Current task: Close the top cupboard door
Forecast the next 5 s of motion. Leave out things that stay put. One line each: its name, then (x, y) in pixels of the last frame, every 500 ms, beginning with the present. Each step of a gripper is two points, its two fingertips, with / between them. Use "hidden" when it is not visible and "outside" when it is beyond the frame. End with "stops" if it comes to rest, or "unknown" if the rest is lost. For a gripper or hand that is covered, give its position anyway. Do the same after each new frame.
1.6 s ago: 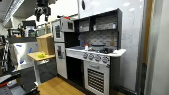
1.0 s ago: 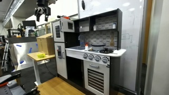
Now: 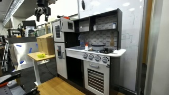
gripper: (46, 22)/(38, 22) (51, 23)/(43, 23) (52, 16)/(45, 17) (53, 15)/(47, 17) (54, 15)/(47, 17) (56, 17)/(50, 18) (62, 17)/(56, 19) (69, 12)/(65, 16) (70, 15)/(66, 18) (71, 16)/(66, 18) (69, 6)/(65, 10)

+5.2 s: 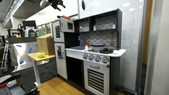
grey cupboard door with window: (67, 25) (67, 25) (67, 25) (71, 25) (74, 25) (75, 25) stops
gripper: (65, 8)/(61, 11) (61, 12)/(56, 15) (63, 16)/(57, 19) (69, 14)/(64, 18) (74, 13)/(70, 17) (71, 15)/(67, 18) (67, 16)/(63, 19) (68, 18)/(64, 20) (68, 18)/(64, 20) (70, 18)/(66, 20) (73, 21)/(71, 22)

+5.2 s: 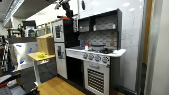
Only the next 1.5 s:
grey cupboard door with window: (76, 25) (77, 25) (80, 25) (80, 25)
gripper: (73, 21)/(72, 21) (78, 21)/(78, 21) (82, 22)/(82, 22) (78, 18)/(78, 18)

